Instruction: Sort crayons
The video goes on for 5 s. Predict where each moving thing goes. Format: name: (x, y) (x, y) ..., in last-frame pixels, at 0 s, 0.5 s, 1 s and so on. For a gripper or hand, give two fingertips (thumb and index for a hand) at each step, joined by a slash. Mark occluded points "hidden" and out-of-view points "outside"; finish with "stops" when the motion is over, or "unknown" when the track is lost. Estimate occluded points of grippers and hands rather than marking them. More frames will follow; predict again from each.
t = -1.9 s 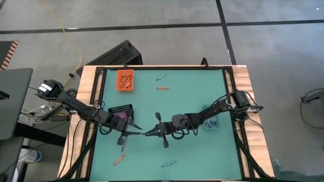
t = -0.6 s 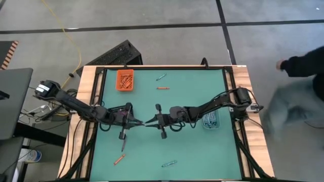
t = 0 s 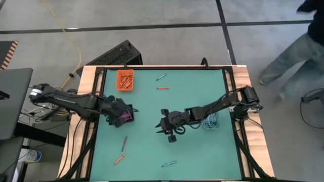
orange crayon: (119, 159) (119, 159) hidden hidden hidden hidden hidden hidden hidden hidden (124, 82)
robot's left gripper: (124, 112)/(124, 113) (121, 115)/(122, 117) (121, 125)/(122, 128) (119, 151)/(119, 154) (116, 155)/(115, 158) (121, 157)/(121, 160) (121, 157)/(121, 160) (121, 158)/(121, 158) (140, 116)/(140, 117) (127, 76)/(127, 76) (123, 76)/(124, 76)
robot's right gripper: (157, 131)/(156, 127) (158, 136)/(157, 131) (166, 144)/(164, 139) (168, 147)/(166, 142) (167, 145)/(165, 140) (167, 146)/(166, 141) (169, 150)/(167, 145) (168, 148)/(166, 143) (168, 148)/(167, 143) (168, 144)/(167, 140) (166, 139)/(165, 134)

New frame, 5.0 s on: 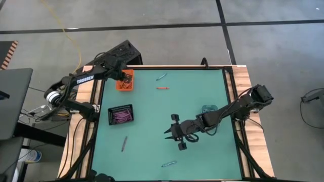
teal crayon: (169, 164) (169, 164) (169, 164) (169, 164) (169, 164) hidden hidden hidden hidden hidden (209, 118)
robot's left gripper: (123, 76)/(124, 76) (123, 74)/(125, 76) (137, 99)/(137, 102) (136, 116)/(136, 119) (136, 116)/(137, 119) (136, 117)/(137, 121) (138, 123)/(139, 126) (141, 125)/(141, 128) (141, 125)/(141, 128) (141, 125)/(141, 128) (143, 118)/(144, 122)
robot's right gripper: (166, 139)/(165, 134) (165, 138)/(165, 134) (170, 151)/(169, 147) (174, 164)/(173, 160) (174, 164)/(173, 160) (175, 160)/(175, 160) (192, 130)/(192, 130) (215, 117)/(215, 117) (214, 116)/(216, 114) (210, 114)/(215, 110) (187, 136)/(186, 130)

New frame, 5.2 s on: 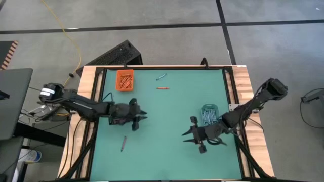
orange crayon: (163, 88) (163, 88) (163, 87) (162, 86) (154, 83) (129, 78) (125, 81) hidden hidden (125, 80) (125, 80)
robot's left gripper: (147, 114)/(147, 117) (158, 95)/(158, 98) (162, 84)/(162, 87) (158, 88)/(158, 90) (159, 82)/(159, 82) (136, 74)/(136, 74) (123, 77)/(124, 78) (124, 79)/(127, 80) (132, 114)/(134, 116) (125, 136)/(128, 139) (122, 140)/(126, 143)
robot's right gripper: (184, 141)/(182, 136) (182, 135)/(180, 131) (187, 137)/(185, 133) (185, 131)/(184, 127) (184, 127)/(182, 123) stops

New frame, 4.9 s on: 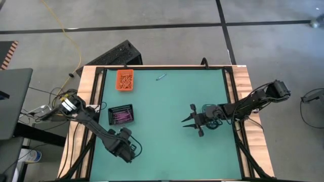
human hand: outside outside outside outside outside outside (187, 177)/(187, 172) (181, 162)/(181, 155) (182, 161)/(181, 152) (186, 162)/(185, 154) (193, 171)/(192, 163)
robot's left gripper: (122, 140)/(125, 142) (124, 142)/(124, 142) (130, 131)/(130, 131) (124, 113)/(124, 113) (122, 113)/(122, 115) (126, 110)/(127, 114) (130, 105)/(131, 108) (131, 99)/(132, 103) (133, 98)/(134, 102) stops
robot's right gripper: (183, 126)/(182, 122) (183, 126)/(182, 122) (183, 126)/(182, 122) (183, 126)/(182, 122) (182, 123)/(181, 119) (173, 100)/(172, 96) (167, 82)/(165, 79) (164, 75)/(163, 72) (165, 77)/(164, 75) (166, 76)/(165, 76) (171, 75)/(171, 75)

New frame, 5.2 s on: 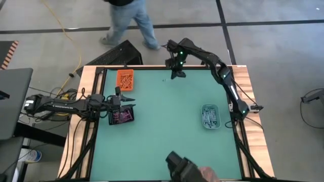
teal crayon: (169, 79) (175, 97) (193, 104) (206, 112) hidden hidden hidden (209, 116) stops
robot's left gripper: (135, 100)/(136, 104) (135, 102)/(135, 106) (135, 102)/(136, 106) (135, 99)/(136, 103) (135, 97)/(135, 100) (134, 93)/(135, 97) (134, 92)/(135, 95) (127, 83)/(129, 86) (124, 83)/(125, 86) (120, 82)/(121, 85) (119, 82)/(121, 85)
robot's right gripper: (172, 79)/(172, 79) (178, 95)/(178, 95) (195, 107)/(195, 107) (208, 108)/(208, 108) (212, 115)/(212, 115) (211, 116)/(214, 115) (192, 117)/(191, 112) (194, 107)/(193, 102) (201, 92)/(202, 88) (208, 90)/(210, 87) (207, 89)/(209, 85)

